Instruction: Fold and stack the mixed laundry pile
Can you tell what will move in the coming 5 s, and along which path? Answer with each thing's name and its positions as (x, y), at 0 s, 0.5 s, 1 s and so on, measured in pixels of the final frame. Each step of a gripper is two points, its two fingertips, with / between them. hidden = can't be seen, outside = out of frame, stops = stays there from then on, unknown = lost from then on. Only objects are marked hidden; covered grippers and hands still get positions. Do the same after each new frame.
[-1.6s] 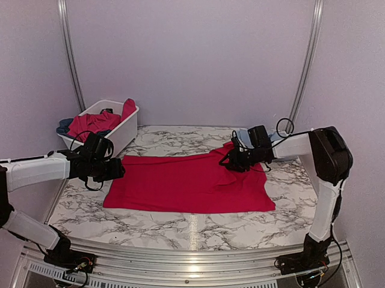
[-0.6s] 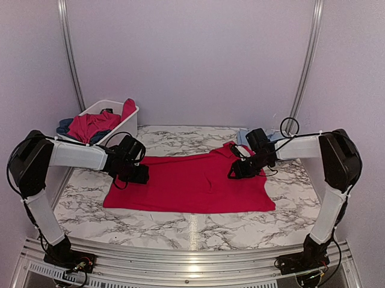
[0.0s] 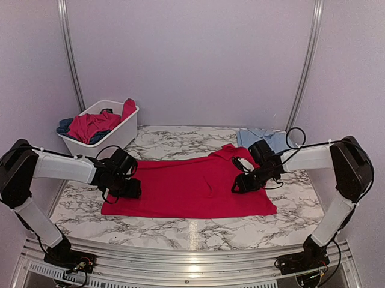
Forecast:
robot's left gripper: (127, 191)/(140, 192) (126, 149)/(143, 147) (126, 153)/(142, 152) (126, 154)/(142, 153) (126, 157)/(142, 156) (124, 157)/(140, 156) (122, 162)/(135, 163) (117, 167)/(128, 168) (118, 167)/(126, 167) (120, 165)/(125, 165) (122, 161)/(122, 161)
robot's right gripper: (232, 191)/(239, 189) (232, 126)/(239, 126) (225, 148)/(230, 147) (230, 152)/(235, 151) (231, 156)/(236, 155) (230, 152)/(234, 152) (231, 151)/(231, 151) (230, 146)/(230, 146) (231, 146)/(231, 146) (231, 146)/(231, 146) (233, 139)/(233, 139)

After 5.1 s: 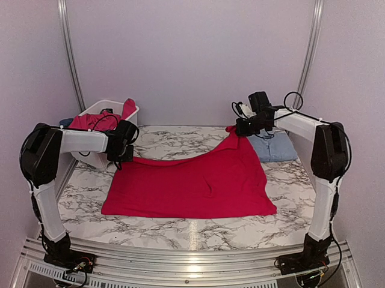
red T-shirt: (196, 184) (194, 187) (191, 191) (189, 194) stops
robot's left gripper: (122, 156)/(122, 156) (116, 157)/(116, 157) (112, 166)/(112, 166) (111, 170)/(111, 170) (108, 175)/(114, 177) (143, 160)/(154, 165) (184, 169)/(194, 176) (219, 181)/(225, 190) (213, 181)/(220, 190) (215, 181)/(221, 190) (226, 194)/(229, 203)
robot's right gripper: (236, 133)/(236, 133) (243, 150)/(243, 150) (247, 174)/(247, 174) (251, 175)/(251, 175) (246, 196)/(252, 197) (243, 185)/(250, 185) (256, 196)/(261, 196) (242, 189)/(246, 189) (235, 201)/(241, 200) (239, 197)/(240, 197) (249, 185)/(249, 185)

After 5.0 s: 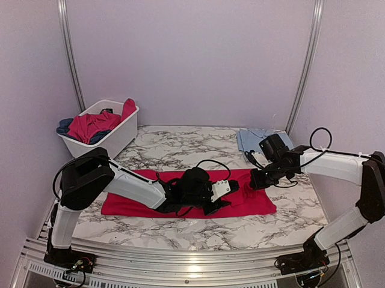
red T-shirt: (189, 194) (189, 194) (189, 194) (189, 194) (189, 194) (189, 194) (177, 194) (164, 187) (162, 184) (164, 184) (169, 186)
robot's left gripper: (227, 195)/(230, 204) (233, 203)/(234, 210) (234, 203)/(234, 203) (232, 195)/(232, 195) (218, 195)/(222, 206) (166, 167)/(176, 173) (141, 190)/(150, 193) (129, 194)/(138, 197) (126, 185)/(136, 188) (126, 204)/(134, 208) (159, 216)/(165, 221)
robot's right gripper: (250, 186)/(250, 186) (251, 190)/(251, 190) (254, 191)/(254, 191) (258, 194)/(258, 194) (250, 202)/(261, 199) (238, 199)/(249, 196) (227, 193)/(238, 190) (197, 160)/(206, 156) (207, 154)/(218, 150) (199, 175)/(208, 172) (199, 157)/(208, 155)

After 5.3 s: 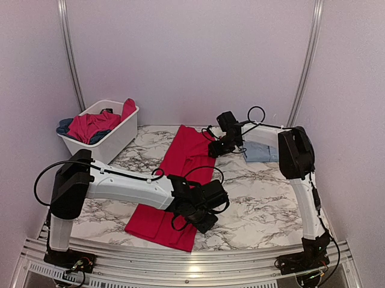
red T-shirt: (179, 187) (179, 187) (179, 187) (179, 187) (179, 187) (179, 187) (179, 187) (181, 185) (185, 184) (190, 183) (194, 183)
robot's left gripper: (203, 219)/(209, 225) (171, 188)/(180, 192) (161, 204)/(168, 207) (174, 215)/(181, 217) (178, 217)/(181, 218) (176, 211)/(176, 211) (165, 212)/(172, 214) (146, 204)/(157, 206) (171, 211)/(180, 213) (154, 211)/(165, 214) (157, 234)/(167, 237)
robot's right gripper: (210, 155)/(219, 152) (214, 152)/(222, 149) (198, 187)/(204, 184) (199, 187)/(205, 184) (201, 188)/(207, 185) (201, 188)/(207, 185) (198, 190)/(204, 188) (195, 192)/(201, 190) (211, 177)/(216, 176) (218, 195)/(224, 193) (229, 225)/(236, 223)

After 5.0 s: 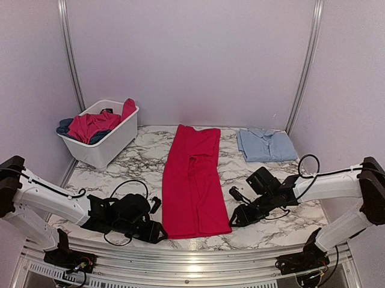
red T-shirt: (194, 183) (194, 183) (194, 195) (194, 191) (194, 183) (194, 178) (194, 174) stops
robot's left gripper: (157, 234)/(167, 237) (169, 235)/(172, 236) (169, 249)/(169, 249) (163, 230)/(163, 230) (168, 207)/(168, 207) (171, 185)/(171, 185) (172, 177)/(172, 177) (172, 173)/(175, 174) (160, 164)/(171, 165) (176, 178)/(181, 178) (181, 166)/(186, 165)
robot's right gripper: (229, 225)/(236, 223) (223, 229)/(226, 228) (221, 241)/(221, 241) (226, 223)/(226, 223) (226, 199)/(226, 199) (222, 178)/(222, 178) (218, 174)/(218, 174) (216, 169)/(217, 169) (218, 161)/(226, 161) (202, 183)/(204, 183) (207, 168)/(209, 168)

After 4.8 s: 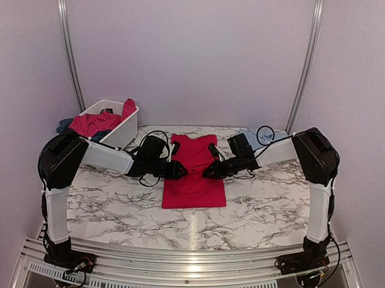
red T-shirt: (194, 173) (194, 173) (194, 173) (194, 173) (194, 173) (194, 173) (194, 173) (194, 173) (194, 174) (194, 176) (192, 185)
robot's left gripper: (181, 172)/(186, 173) (174, 162)/(182, 161) (176, 174)/(189, 173) (185, 198)/(192, 192) (177, 199)/(182, 189) (157, 186)/(171, 185) (153, 190)/(166, 207) (160, 201)/(164, 215) (168, 202)/(170, 208) (170, 209)/(170, 209) (162, 206)/(163, 206)
robot's right gripper: (204, 175)/(206, 175) (208, 163)/(212, 164) (197, 177)/(203, 178) (192, 194)/(197, 199) (205, 195)/(209, 202) (214, 183)/(221, 184) (216, 207)/(222, 197) (222, 212)/(226, 203) (218, 206)/(219, 204) (215, 212)/(215, 212) (215, 220)/(215, 220)

